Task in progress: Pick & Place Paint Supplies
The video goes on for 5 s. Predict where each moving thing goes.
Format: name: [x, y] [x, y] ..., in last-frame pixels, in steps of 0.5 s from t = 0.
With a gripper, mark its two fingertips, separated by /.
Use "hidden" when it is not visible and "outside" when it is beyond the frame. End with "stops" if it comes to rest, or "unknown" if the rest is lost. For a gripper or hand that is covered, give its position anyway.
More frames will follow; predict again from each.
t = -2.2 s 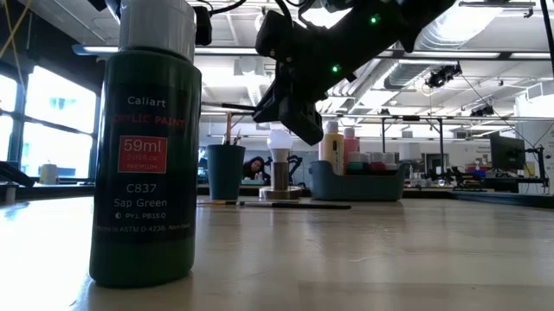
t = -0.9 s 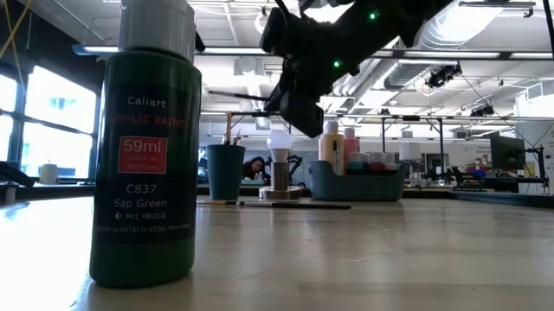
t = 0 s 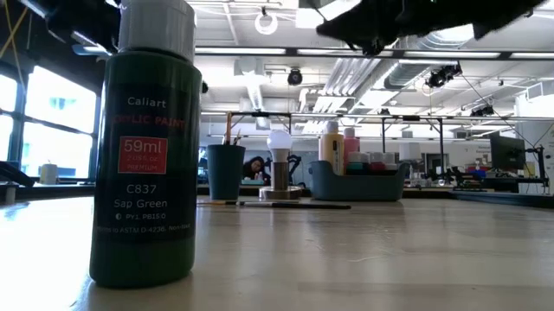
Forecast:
robot's left gripper: [206, 71]/[205, 67] [228, 30]/[226, 27] [249, 34]/[248, 29] [276, 10]/outside [317, 9]/outside outside outside outside outside outside outside
robot's right gripper: [317, 30]/[317, 31] [328, 29]/[328, 30] [328, 36]/[327, 37] [328, 37]/[327, 38] [328, 40]/[327, 41] stops

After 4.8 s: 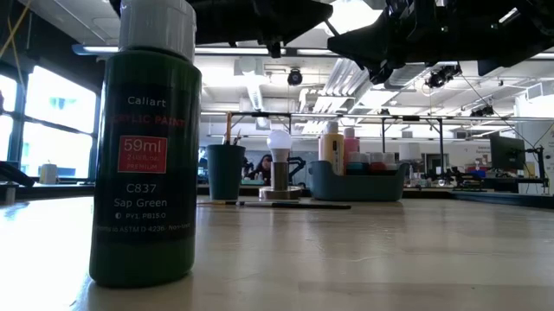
thin black paintbrush: [324, 17] [321, 32] [311, 45] [263, 56] [225, 73] [227, 113] [227, 143] [225, 157] [222, 165] stops
robot's left gripper: outside outside [314, 13]/[314, 12] [254, 18]/[255, 17] [228, 56]/[228, 56] [231, 101]/[231, 100] [234, 125]/[235, 125] [233, 129]/[235, 129] [229, 109]/[234, 108] [227, 103]/[232, 102] [223, 48]/[226, 42]
robot's right gripper: [328, 43]/[328, 44] [328, 43]/[327, 47] [338, 49]/[336, 60] [347, 60]/[343, 72] stops

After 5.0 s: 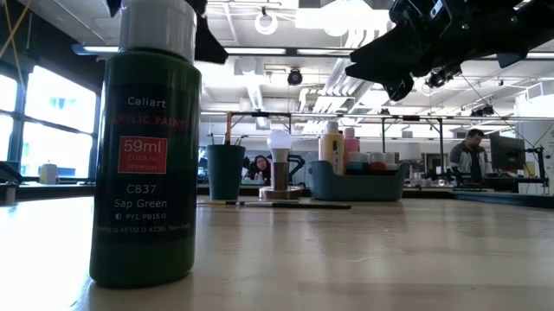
robot's left gripper: [223, 48]/[226, 42] [194, 14]/[193, 6] [154, 3]/outside outside outside outside outside outside outside outside outside
robot's right gripper: [350, 59]/[346, 72] [348, 52]/[344, 65] [345, 35]/[341, 49] [345, 32]/[340, 46] [344, 24]/[339, 38] [344, 23]/[340, 39] [342, 25]/[339, 43] [342, 32]/[340, 48] [345, 33]/[342, 50] [358, 25]/[352, 45] [358, 25]/[352, 45]

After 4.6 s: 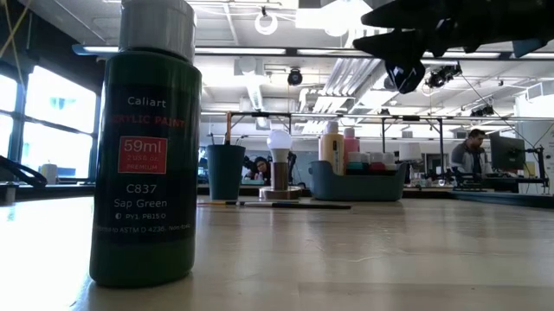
robot's left gripper: outside outside outside [34, 129]/[34, 129] [107, 177]/[107, 177] [127, 169]/[127, 169] [175, 170]/[175, 170] [179, 183]/[179, 183] [171, 186]/[171, 186] [175, 184]/[175, 184] [90, 167]/[90, 167]
robot's right gripper: [360, 23]/[353, 44] [357, 27]/[352, 46] [356, 28]/[351, 47] [356, 28]/[351, 47] [356, 28]/[351, 47] [356, 28]/[351, 47] [356, 28]/[351, 47] [357, 32]/[352, 50] [358, 36]/[353, 54] stops

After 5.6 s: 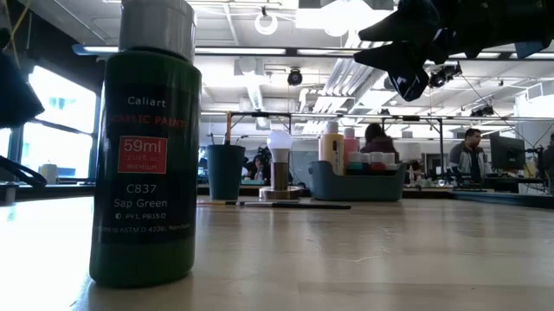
green paint bottle: [147, 145] [147, 145] [159, 149] [177, 164] [202, 210] stops
robot's left gripper: [3, 2]/[3, 2] [69, 75]/[69, 75] [128, 67]/[128, 67] [193, 96]/[193, 96] [192, 111]/[192, 111] [169, 21]/[169, 21] [215, 55]/[215, 55] [234, 89]/[234, 89] [240, 91]/[240, 91] [250, 86]/[250, 86] [245, 101]/[255, 99]
robot's right gripper: [358, 38]/[354, 57] [361, 39]/[355, 59] [361, 40]/[355, 59] [361, 41]/[356, 61] [362, 42]/[356, 61] [373, 33]/[365, 55] [398, 54]/[387, 74] [452, 64]/[431, 84] [469, 95]/[447, 108] [485, 91]/[460, 109] [530, 121]/[494, 135]

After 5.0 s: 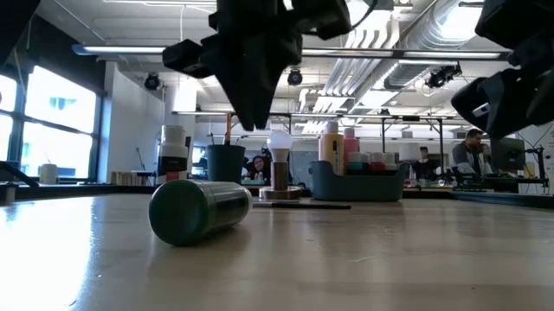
robot's left gripper: [245, 101]/[255, 99] [232, 133]/[261, 128] [226, 137]/[253, 135] [221, 145]/[248, 144] [243, 148]/[269, 145] [229, 146]/[254, 144] [209, 145]/[259, 142] [211, 149]/[268, 148] [207, 183]/[267, 185] [217, 185]/[265, 188] [222, 185]/[255, 186]
robot's right gripper: [530, 121]/[494, 135] outside/[511, 146] outside/[516, 145] outside/[517, 145] outside/[517, 144] outside/[527, 149] outside/[530, 154] outside/[529, 157] stops

